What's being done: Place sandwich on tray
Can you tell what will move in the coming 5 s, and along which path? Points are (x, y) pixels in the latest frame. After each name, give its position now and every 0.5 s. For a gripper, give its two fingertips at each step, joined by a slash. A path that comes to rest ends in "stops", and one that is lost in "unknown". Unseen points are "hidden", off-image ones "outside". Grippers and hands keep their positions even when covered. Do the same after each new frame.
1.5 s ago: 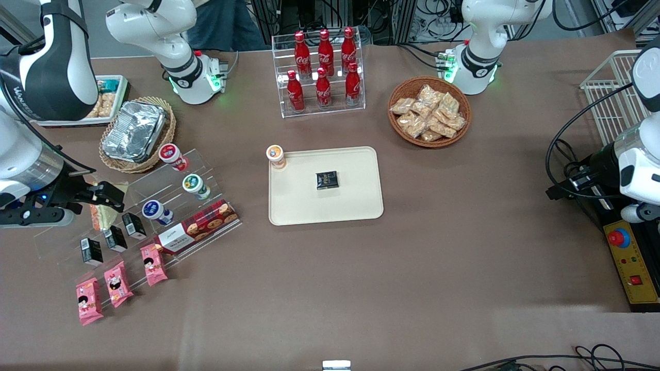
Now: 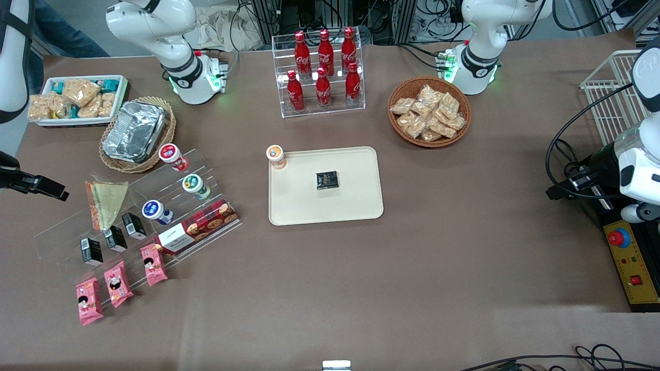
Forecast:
wrapped triangular sandwich: (105, 203) (105, 203) (105, 203) (105, 203) (105, 203) (106, 204) (113, 208) (122, 213) (131, 219) (208, 211) (275, 199)
gripper: (32, 191)/(66, 198) (55, 199)/(87, 205) (71, 201)/(100, 207) (82, 202)/(110, 207) (91, 200)/(118, 205) (101, 202)/(115, 204) (96, 206)/(108, 208) (76, 211)/(85, 210) (103, 214)/(113, 211) (195, 202)/(202, 196) (279, 193)/(282, 186)

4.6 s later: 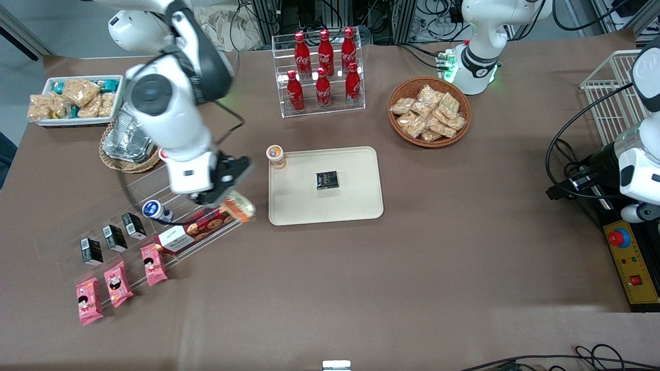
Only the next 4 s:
wrapped triangular sandwich: (237, 207) (290, 195) (312, 197) (317, 200) stops
gripper: (223, 200)/(229, 193) (291, 194)/(293, 187) (310, 201)/(311, 195) (319, 202)/(318, 196) (319, 204)/(318, 196) (317, 215)/(315, 191) (271, 222)/(278, 194) (201, 225)/(225, 198) (132, 215)/(169, 199)

